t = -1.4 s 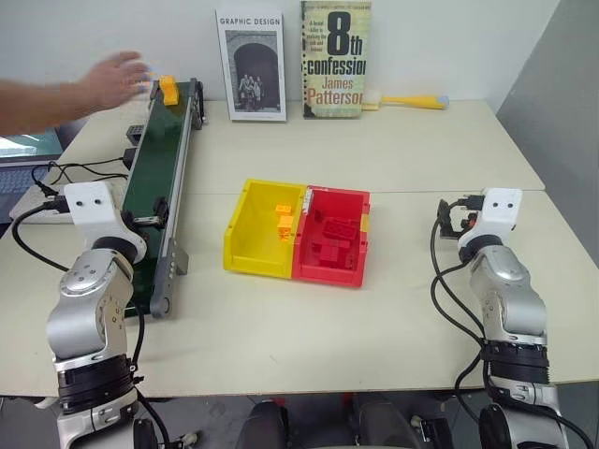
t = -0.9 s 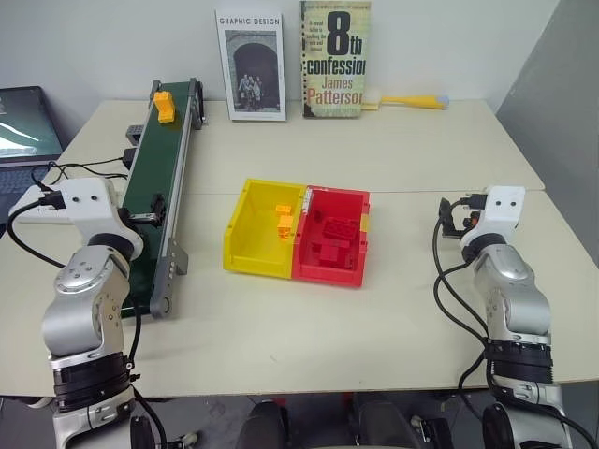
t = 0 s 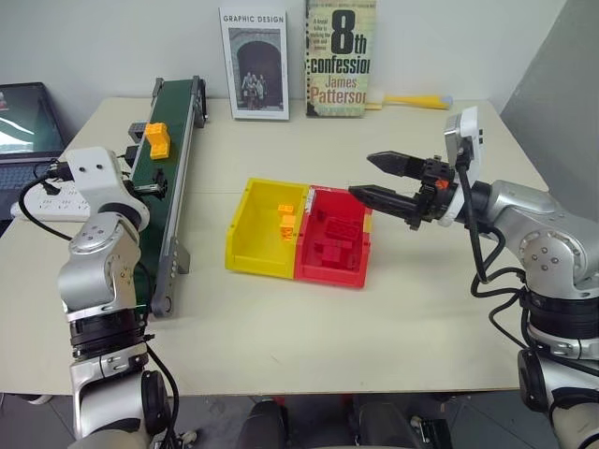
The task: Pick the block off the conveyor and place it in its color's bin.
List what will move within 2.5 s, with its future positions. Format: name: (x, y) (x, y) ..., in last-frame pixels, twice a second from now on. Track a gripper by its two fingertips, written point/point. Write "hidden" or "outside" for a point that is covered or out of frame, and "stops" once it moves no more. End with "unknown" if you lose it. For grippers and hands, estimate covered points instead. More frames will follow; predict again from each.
yellow-orange toy block: (157, 140) (151, 165) (145, 190) (142, 213) (216, 169) (283, 186)
left gripper: (109, 171)/(160, 169) (115, 166)/(164, 163) (117, 177)/(159, 173) (125, 196)/(151, 194) (210, 147)/(234, 147) (280, 167)/(303, 171)
right gripper: (348, 189)/(367, 157) (338, 209)/(352, 171) (332, 218)/(345, 176) (332, 213)/(345, 172) (337, 214)/(353, 173) (355, 247)/(372, 202)

